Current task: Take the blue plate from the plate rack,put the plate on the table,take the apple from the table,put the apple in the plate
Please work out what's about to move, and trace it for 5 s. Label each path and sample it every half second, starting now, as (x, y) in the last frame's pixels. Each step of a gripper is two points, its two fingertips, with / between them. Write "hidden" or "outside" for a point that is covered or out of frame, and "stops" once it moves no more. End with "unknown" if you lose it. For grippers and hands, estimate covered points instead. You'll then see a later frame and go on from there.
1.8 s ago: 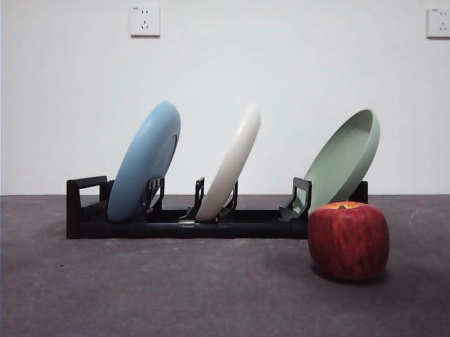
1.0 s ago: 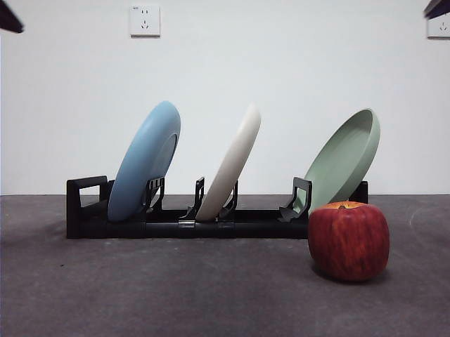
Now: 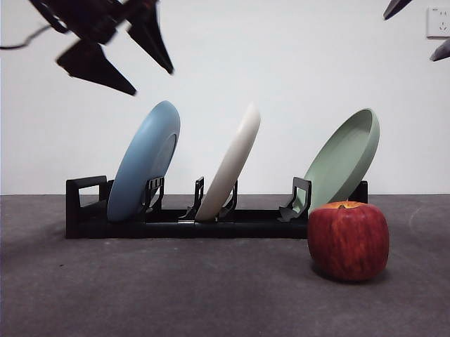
blue plate: (144, 161) (144, 160) (154, 87) (93, 3) (56, 1) (147, 153) (165, 244) (169, 263) stops
red apple: (349, 241) (349, 241) (349, 241) (349, 241) (349, 241) (349, 241) (349, 241) (349, 241) (349, 241) (341, 219) (304, 187)
left gripper: (135, 93)/(172, 72) (153, 120)/(181, 113) (171, 53)/(186, 55) outside outside (195, 152)/(203, 151) (213, 264)/(219, 275) (206, 73)/(263, 76) outside outside outside
right gripper: (385, 19)/(431, 60) (385, 19)/(431, 60) (385, 19)/(431, 60) (385, 19)/(431, 60) (385, 20)/(432, 62) (386, 22)/(434, 64) (387, 23)/(434, 64) (360, 18)/(417, 70) (307, 160)/(375, 172) (297, 203)/(366, 194) (266, 204)/(336, 188)

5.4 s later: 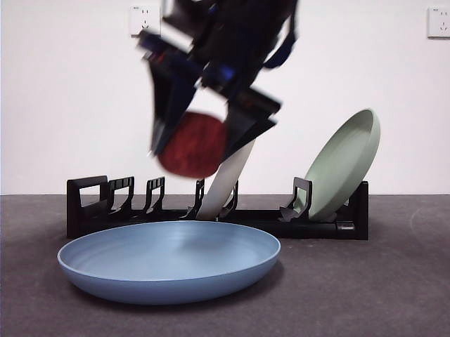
red apple: (192, 145) (173, 223) (174, 233) (169, 233) stops
left gripper: outside outside outside outside outside outside outside (55, 25)/(59, 19) (44, 6)/(49, 3) outside outside
right gripper: (153, 155)/(224, 160) (132, 244)/(206, 232) (132, 246)/(209, 235) outside outside outside (332, 68)/(337, 73) (340, 76)/(345, 82) stops

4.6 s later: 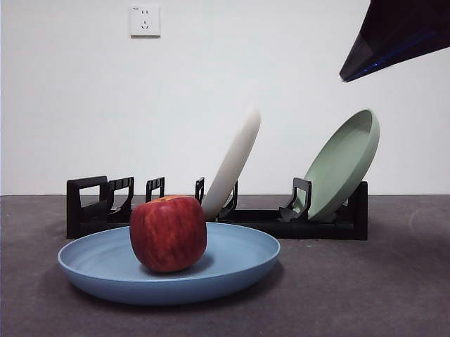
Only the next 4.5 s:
right gripper: (340, 75)/(345, 81) (340, 75)/(345, 81) (359, 61)/(363, 67) outside outside outside outside outside outside outside

